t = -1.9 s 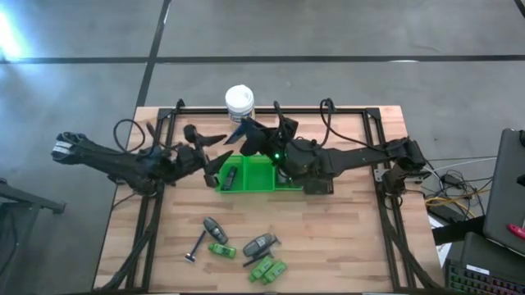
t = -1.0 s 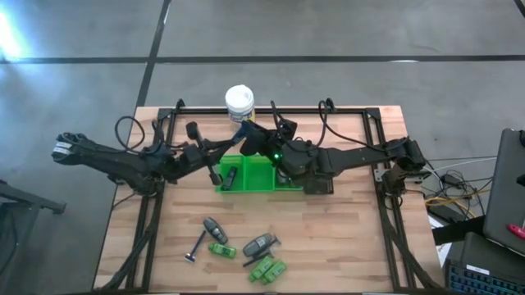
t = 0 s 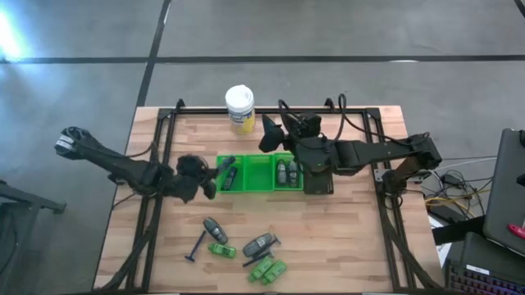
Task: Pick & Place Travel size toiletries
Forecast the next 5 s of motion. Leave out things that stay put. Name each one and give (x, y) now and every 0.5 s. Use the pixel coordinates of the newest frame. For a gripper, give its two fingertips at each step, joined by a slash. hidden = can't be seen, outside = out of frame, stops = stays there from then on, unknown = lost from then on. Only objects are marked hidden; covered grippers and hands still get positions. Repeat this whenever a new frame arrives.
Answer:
dark blue tube: (226, 165) (226, 168) (226, 171) (226, 174) stops
gray bottle: (258, 244) (258, 244) (258, 244) (258, 244) (258, 244) hidden hidden (261, 241) hidden hidden (287, 174)
robot's left gripper: (217, 170)/(217, 170) (220, 175)/(220, 175) (223, 177)/(226, 179) (219, 190)/(219, 200) (200, 207)/(198, 216) (187, 211)/(184, 219) (185, 206)/(182, 214) (186, 205)/(183, 213) (186, 204)/(184, 212) (186, 203)/(184, 211) (188, 200)/(186, 208)
robot's right gripper: (264, 115)/(282, 113) (266, 116)/(283, 116) (265, 119)/(283, 117) (267, 180)/(283, 172) (273, 247)/(278, 229) (257, 259)/(252, 240) (255, 255)/(250, 237) (253, 245)/(250, 232) (251, 247)/(249, 231) (254, 233)/(258, 222) (278, 182)/(289, 176)

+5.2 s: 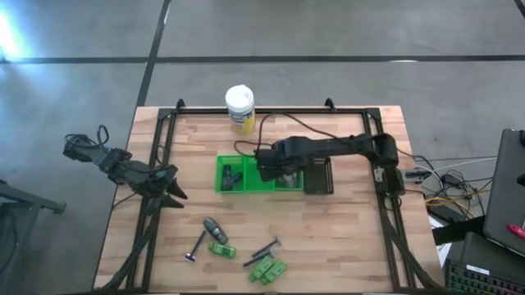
gray bottle: (215, 230) (215, 230) (215, 230) (215, 230) (215, 230) (216, 231) (223, 222) (229, 209) (234, 210) (235, 208) (259, 198)
robot's left gripper: (188, 200)/(186, 208) (188, 200)/(186, 208) (188, 207)/(184, 216) (205, 215)/(200, 225) (213, 219)/(202, 232) (218, 223)/(209, 233) (226, 211)/(220, 222) (229, 201)/(225, 214) (236, 202)/(233, 215) (237, 201)/(234, 215) (231, 194)/(228, 213)
robot's right gripper: (279, 173)/(289, 170) (276, 169)/(293, 169) (266, 194)/(278, 184) (268, 216)/(283, 206) (269, 219)/(285, 208) (270, 218)/(285, 208) (261, 227)/(276, 220) (239, 212)/(251, 211) (234, 211)/(245, 210) (240, 210)/(244, 209) (254, 201)/(259, 200)

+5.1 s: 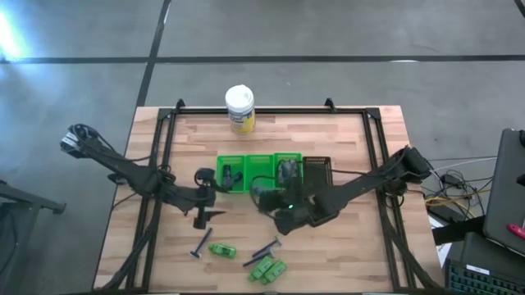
gray bottle: (265, 195) (274, 185) (282, 175) (284, 171) stops
green bottle: (222, 250) (222, 250) (222, 250) (222, 250) (222, 250) (222, 250) (222, 250) (222, 250) (222, 250) (225, 248) (234, 221)
robot's left gripper: (228, 193)/(225, 211) (223, 188)/(222, 206) (223, 186)/(222, 204) (223, 186)/(222, 204) (222, 186)/(222, 204) (217, 203)/(211, 220) (210, 233)/(200, 249) (221, 244)/(213, 260) (222, 240)/(217, 256) (223, 241)/(220, 250) (237, 212)/(235, 222)
robot's right gripper: (264, 192)/(269, 193) (288, 176)/(294, 176) (284, 171)/(289, 170) (284, 170)/(290, 169) (282, 181)/(294, 179) (270, 218)/(284, 206) (279, 243)/(290, 229) (287, 242)/(296, 225) (289, 240)/(297, 223) (295, 221)/(305, 209) (287, 223)/(296, 217)

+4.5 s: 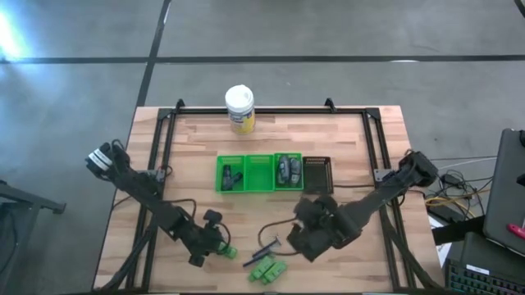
green bottle: (224, 250) (233, 222) (241, 203) (245, 202) (250, 206) (251, 208) (264, 202) (283, 193) (301, 184) (310, 174) (312, 174)
robot's left gripper: (222, 241)/(219, 250) (237, 214)/(235, 225) (238, 194)/(237, 205) (243, 193)/(241, 205) (248, 197)/(246, 208) (249, 199)/(246, 210) (253, 202)/(249, 213) (252, 200)/(248, 213) (236, 190)/(235, 205) (228, 192)/(228, 207) (201, 201)/(207, 213)
robot's right gripper: (293, 223)/(303, 211) (287, 225)/(297, 218) (292, 193)/(299, 193) (263, 203)/(271, 203) (252, 208)/(262, 206) (252, 212)/(259, 210) (250, 217)/(256, 215) (254, 215)/(257, 214) (294, 195)/(298, 194) (317, 175)/(322, 175) (313, 181)/(323, 180)

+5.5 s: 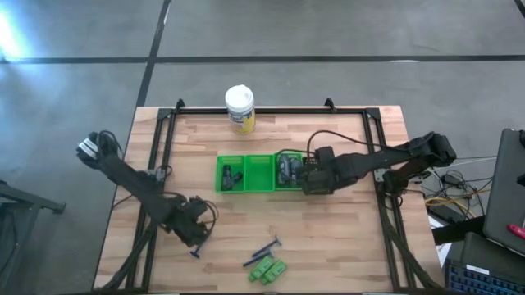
blue razor: (201, 243) hidden hidden hidden hidden (258, 171) (258, 173) stops
robot's left gripper: (195, 218)/(203, 227) (198, 235)/(207, 244) (198, 237)/(204, 244) (205, 239)/(206, 240) (238, 187)/(240, 187) (259, 167)/(260, 167) (256, 168)/(262, 169) (257, 176)/(262, 182) (243, 221)/(243, 233) (247, 247)/(248, 259) (251, 252)/(253, 264)
robot's right gripper: (306, 170)/(324, 167) (305, 170)/(324, 166) (307, 172)/(323, 167) (309, 175)/(323, 171) (313, 176)/(326, 174) (313, 172)/(326, 169) (313, 171)/(325, 169) (312, 172)/(326, 168) (305, 200)/(317, 190) (305, 205)/(316, 197) (306, 206)/(318, 196)

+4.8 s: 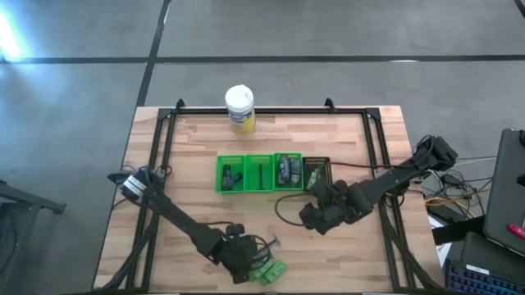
blue razor: (267, 247) (265, 243) (263, 243) (262, 242) (262, 241) (249, 199) (255, 170) (253, 176) stops
robot's left gripper: (250, 249)/(252, 261) (252, 249)/(255, 260) (259, 237)/(263, 245) (257, 235)/(261, 243) (259, 232)/(260, 233) (263, 187)/(264, 188) (257, 165)/(258, 165) (254, 167)/(261, 167) (243, 220)/(245, 229) (244, 243)/(247, 252) (248, 256)/(249, 266)
robot's right gripper: (305, 206)/(317, 197) (306, 206)/(320, 196) (307, 206)/(321, 196) (309, 204)/(321, 197) (309, 204)/(321, 197) (322, 190)/(336, 187) (321, 184)/(336, 183) (323, 183)/(336, 182) (323, 184)/(336, 182) (322, 189)/(338, 187) (322, 190)/(336, 189)

